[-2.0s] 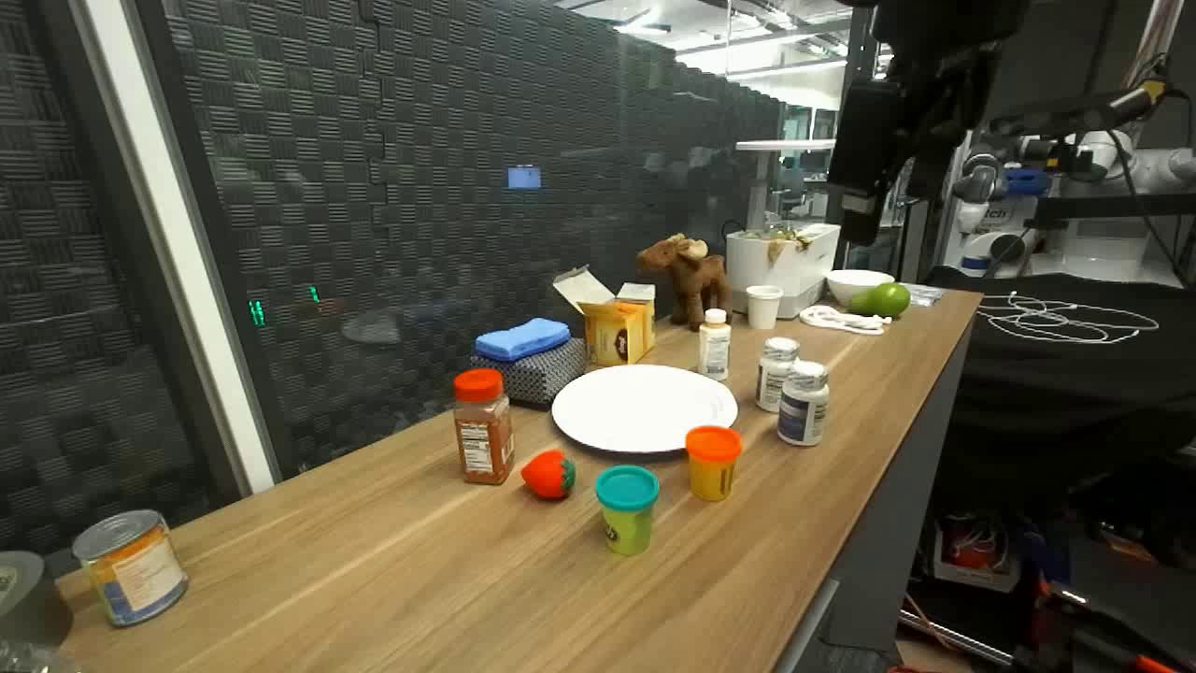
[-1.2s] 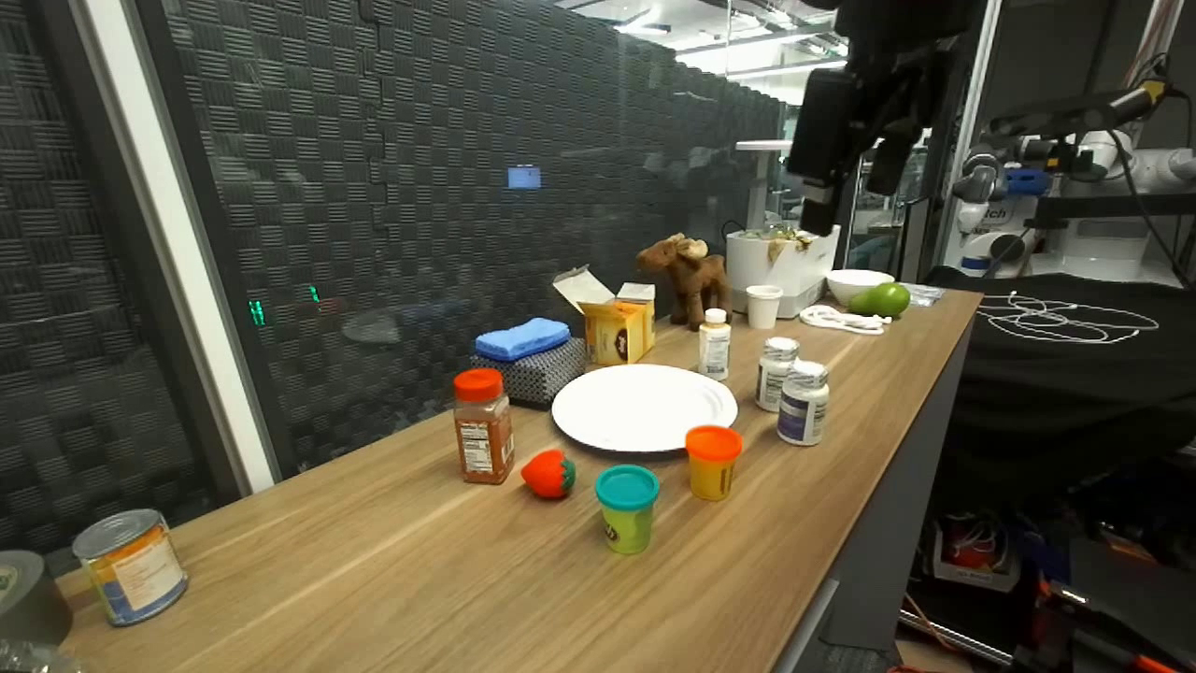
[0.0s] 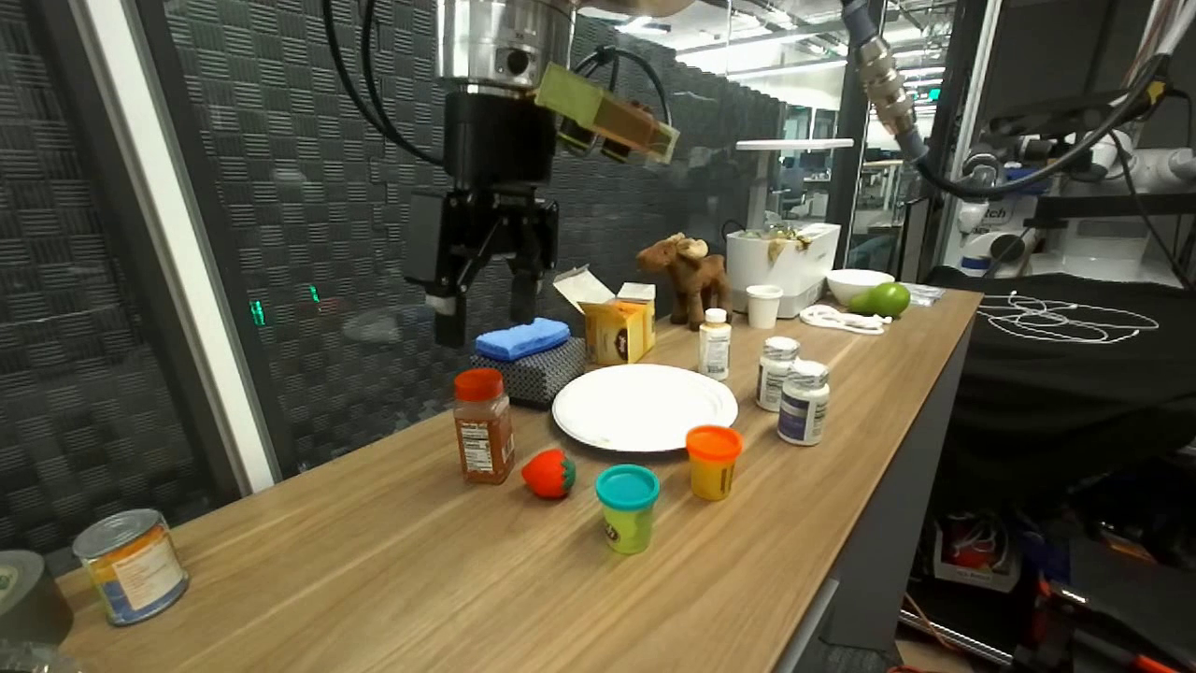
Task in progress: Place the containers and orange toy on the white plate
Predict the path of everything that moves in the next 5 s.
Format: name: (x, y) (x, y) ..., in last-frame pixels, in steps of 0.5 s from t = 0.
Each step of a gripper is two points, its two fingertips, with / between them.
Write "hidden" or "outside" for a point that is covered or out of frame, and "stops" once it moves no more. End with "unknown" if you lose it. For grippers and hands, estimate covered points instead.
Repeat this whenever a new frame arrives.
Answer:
spice bottle with red cap: (484, 428) (484, 428) (484, 428) (490, 417) (507, 382) (524, 348) (581, 358) (612, 365) stops
gripper: (520, 322)/(455, 345) (506, 353)/(451, 390) (502, 357)/(452, 397) (492, 370)/(461, 395) (500, 364)/(476, 386) (527, 301)/(498, 317) (598, 306)/(571, 320) (625, 322)/(596, 334) (630, 309)/(578, 327) (577, 307)/(504, 332) (567, 419)/(502, 464)

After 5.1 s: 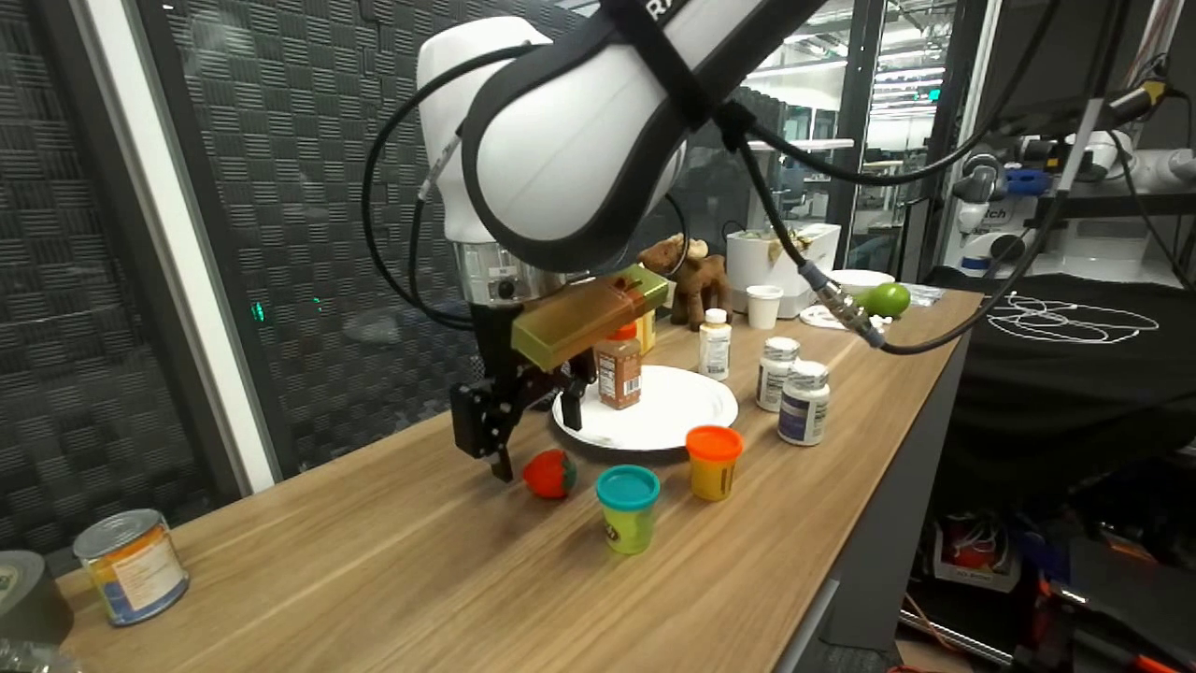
orange toy strawberry: (548, 475) (548, 475) (564, 456) (587, 422) (611, 387) (611, 399) (605, 409) stops
gripper: (569, 427)/(505, 474) (566, 440)/(512, 486) (568, 462)/(539, 491) (583, 376)/(553, 397) (624, 380)/(597, 400) (627, 390)/(599, 410) (604, 349)/(543, 375) (584, 324)/(507, 351) (639, 405)/(553, 448) (675, 441)/(592, 485) (672, 461)/(591, 503)

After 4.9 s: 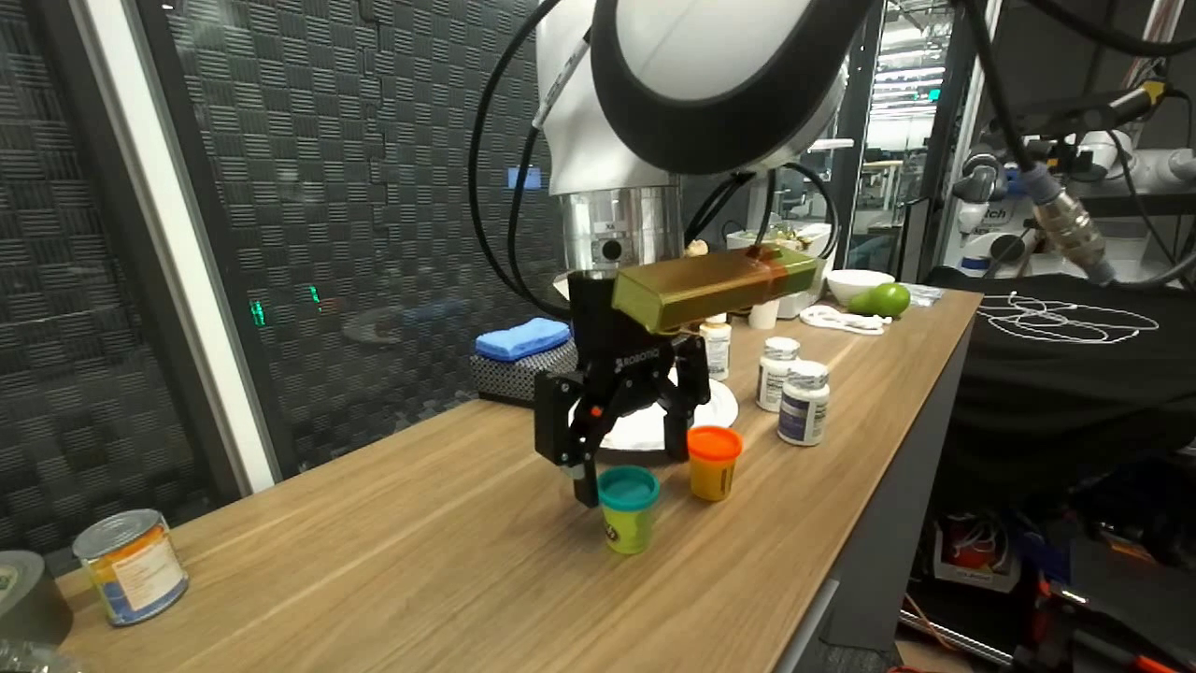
green tub with teal lid: (628, 509) (628, 502) (630, 482) (644, 378) (662, 383) (652, 398) (635, 410) (624, 413) stops
gripper: (672, 459)/(590, 501) (670, 485)/(606, 523) (651, 491)/(613, 515) (666, 373)/(632, 391) (693, 372)/(661, 387) (674, 402)/(641, 415) (649, 412)/(616, 425) (647, 396)/(594, 416) (673, 344)/(600, 365) (716, 382)/(638, 407) (746, 405)/(668, 432)

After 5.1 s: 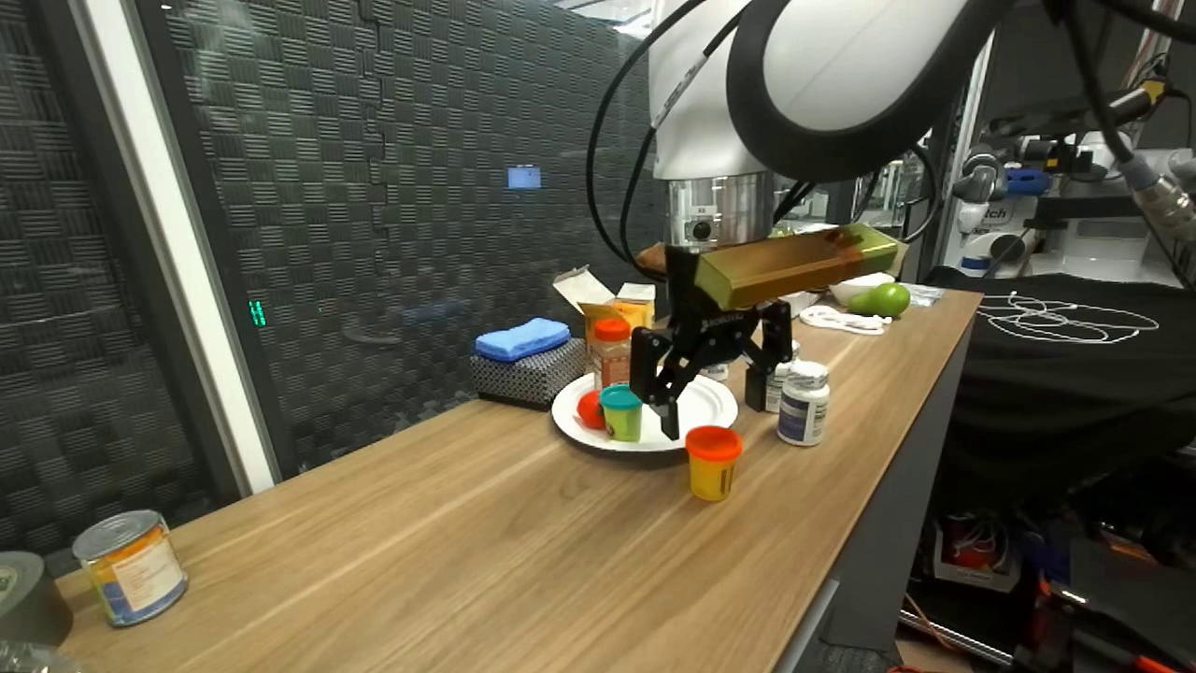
yellow tub with orange lid: (712, 462) (712, 462) (712, 462) (713, 460) (708, 426) (704, 361) (662, 368) (656, 370) (655, 377) stops
gripper: (750, 408)/(673, 435) (756, 420)/(678, 444) (760, 437)/(684, 461) (743, 450)/(690, 467) (727, 419)/(684, 429) (724, 357)/(684, 363) (680, 367)/(644, 372) (672, 365)/(640, 373) (674, 362)/(634, 374) (677, 344)/(623, 359) (723, 295)/(656, 309)

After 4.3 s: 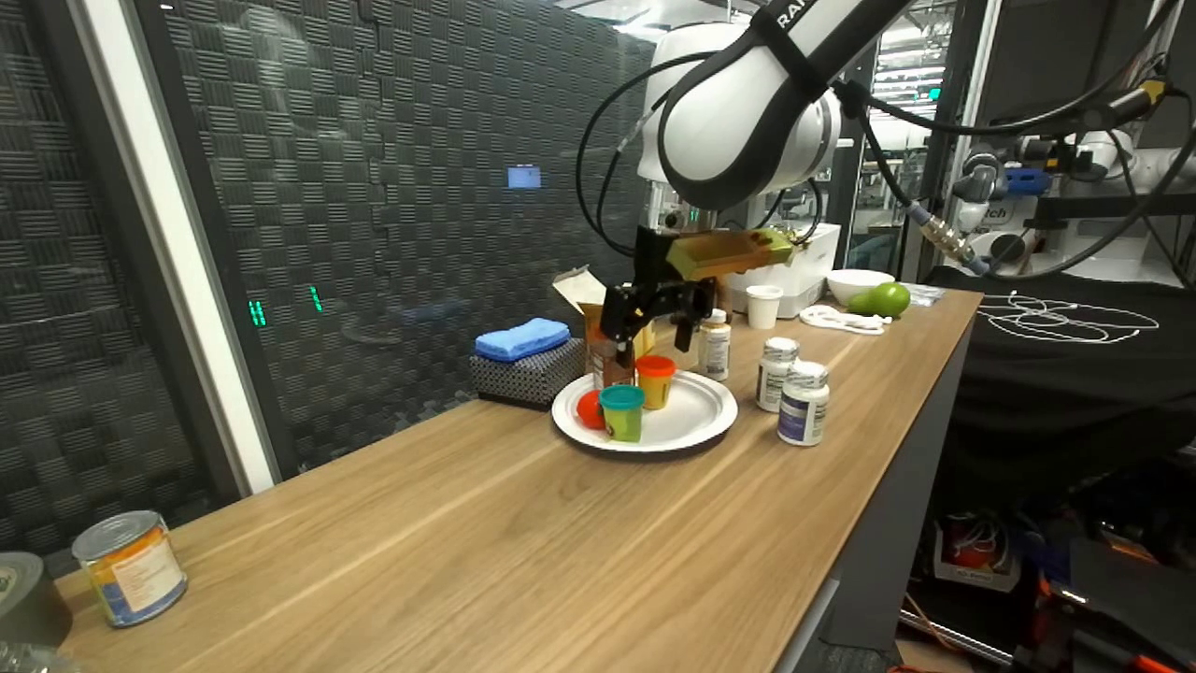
white bottle with blue label: (804, 404) (804, 404) (804, 404) (804, 404) (804, 404) (804, 404) (805, 404) (807, 404) (783, 366) (725, 340) (698, 355)
gripper: (679, 351)/(625, 366) (696, 309)/(636, 325) (785, 301)/(703, 310) (854, 332)/(767, 337) (860, 360)/(774, 357) (869, 379)/(785, 377) (854, 379)/(781, 378) (830, 384)/(792, 383) (807, 337)/(769, 342) (741, 311)/(707, 320) (709, 350)/(677, 358)

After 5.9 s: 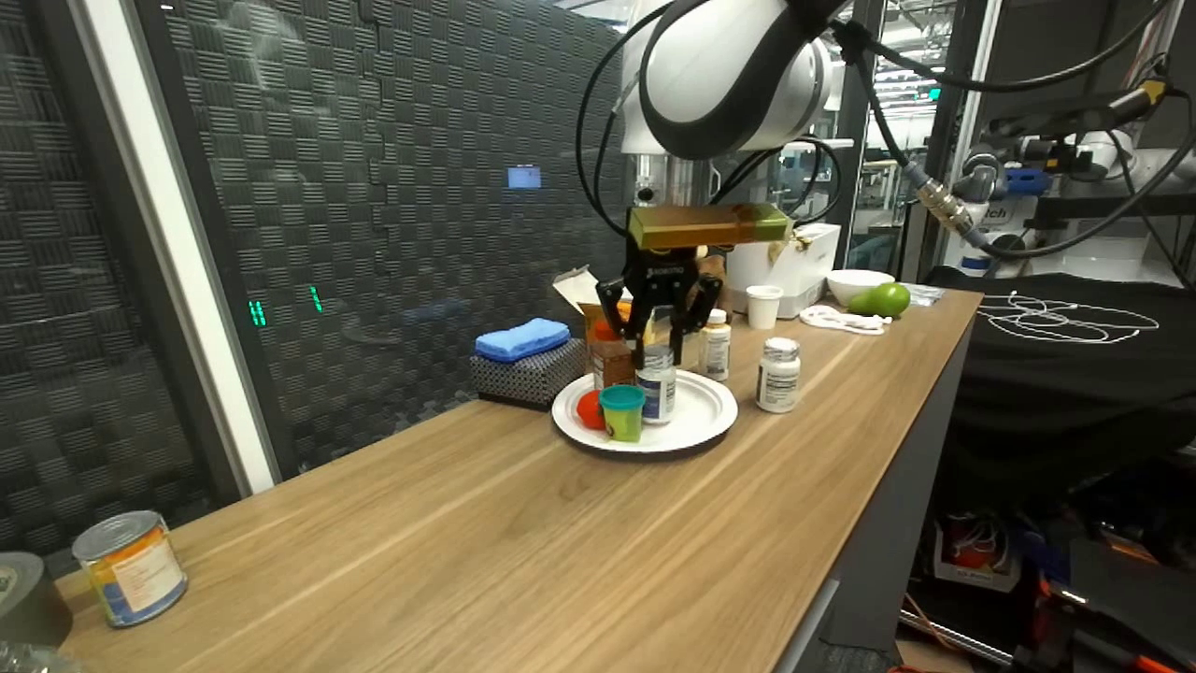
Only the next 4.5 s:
white pill bottle: (777, 376) (777, 376) (777, 376) (777, 376) (778, 376) (779, 376) (779, 376) (776, 358) (760, 343) (718, 346)
gripper: (673, 362)/(640, 367) (669, 360)/(625, 366) (683, 316)/(614, 325) (759, 306)/(692, 313) (811, 314)/(747, 321) (815, 335)/(751, 339) (811, 358)/(756, 364) (802, 359)/(769, 364) (778, 321)/(745, 327) (732, 342)/(698, 351)

